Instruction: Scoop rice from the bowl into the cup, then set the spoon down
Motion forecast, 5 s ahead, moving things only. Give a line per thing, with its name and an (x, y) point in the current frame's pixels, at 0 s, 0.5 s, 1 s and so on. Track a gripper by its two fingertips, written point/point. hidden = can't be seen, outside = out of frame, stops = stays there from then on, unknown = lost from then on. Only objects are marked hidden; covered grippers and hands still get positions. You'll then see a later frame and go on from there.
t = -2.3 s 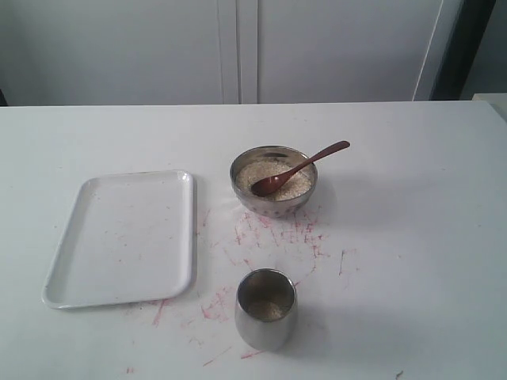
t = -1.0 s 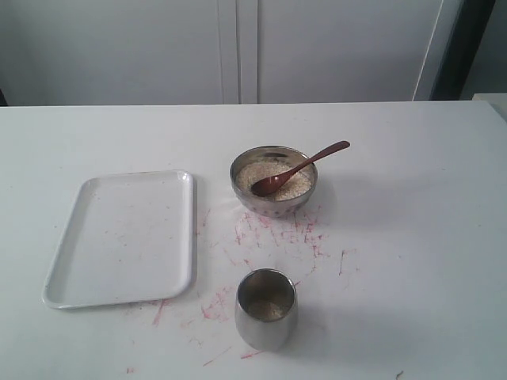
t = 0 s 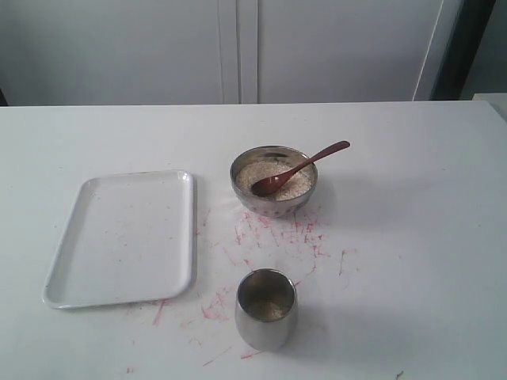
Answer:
robot's right gripper: outside outside outside (366, 108)/(366, 108) (338, 136)/(338, 136) (341, 145)/(341, 144) (321, 142)/(321, 142) (318, 148)/(318, 148) (321, 157)/(312, 134) (313, 156)/(305, 137) (320, 161)/(311, 142)

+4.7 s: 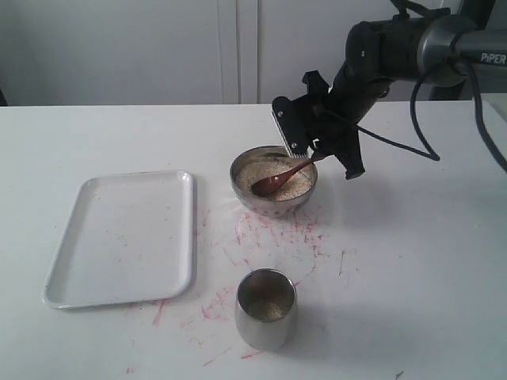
brown wooden spoon: (297, 169) (297, 169) (297, 169) (297, 169) (297, 169) (296, 169) (297, 163) (314, 151) (307, 141) (299, 130) (303, 153)
robot's right gripper: (316, 160)/(308, 141) (321, 164)/(312, 145) (320, 166)/(312, 150) (319, 166)/(313, 151) (319, 170)/(313, 155) (318, 167)/(314, 158) (321, 159)/(318, 152) (342, 145)/(339, 138) (349, 120)/(345, 112) (329, 111)/(327, 105) (342, 133)/(340, 128)

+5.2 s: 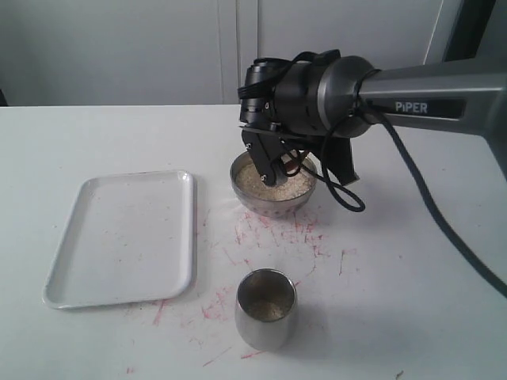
brown wooden spoon: (303, 156) (299, 169) (295, 169) (293, 171) hidden hidden hidden (304, 172) (310, 170) (315, 170) (310, 179)
robot's right gripper: (339, 135)/(336, 130) (335, 148)/(332, 144) (328, 151)/(326, 146) (329, 166)/(328, 160) (334, 165)/(334, 160) (334, 162)/(334, 156) (334, 170)/(333, 164) (331, 167)/(331, 162) (336, 167)/(336, 162) (335, 162)/(335, 156) (326, 177)/(326, 171)

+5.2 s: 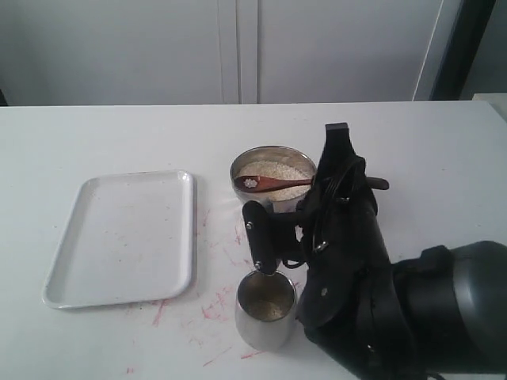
brown wooden spoon: (307, 184) (320, 213) (319, 241) (332, 272) (334, 281) (338, 277) (348, 268) (353, 257) (349, 243) (334, 233) (342, 229)
robot's right gripper: (334, 175)/(334, 169) (350, 204)/(350, 197) (349, 231)/(349, 224) (361, 259)/(360, 252) (359, 259)/(356, 252) (359, 259)/(356, 252) (375, 241)/(372, 234) (372, 231)/(368, 225) (366, 212)/(361, 207) (346, 200)/(340, 195) (353, 197)/(347, 193)

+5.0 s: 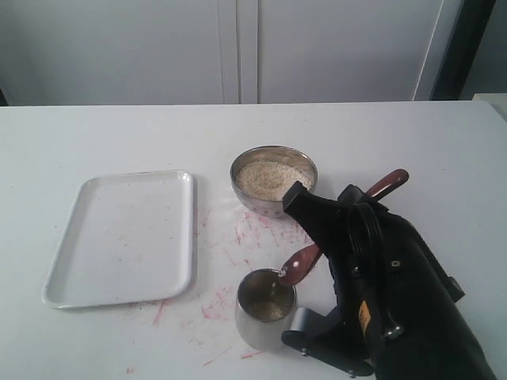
brown wooden spoon: (342, 229) (338, 237) (326, 197) (295, 151) (250, 131) hidden hidden hidden hidden hidden hidden
robot's right gripper: (353, 197)/(347, 193) (347, 205)/(340, 201) (357, 178)/(356, 170) (331, 145)/(337, 137) (260, 137)/(265, 130) (179, 152)/(186, 147) (133, 167)/(139, 163) (125, 177)/(130, 173) (138, 201)/(142, 196) (136, 214)/(140, 210) (141, 230)/(145, 225)

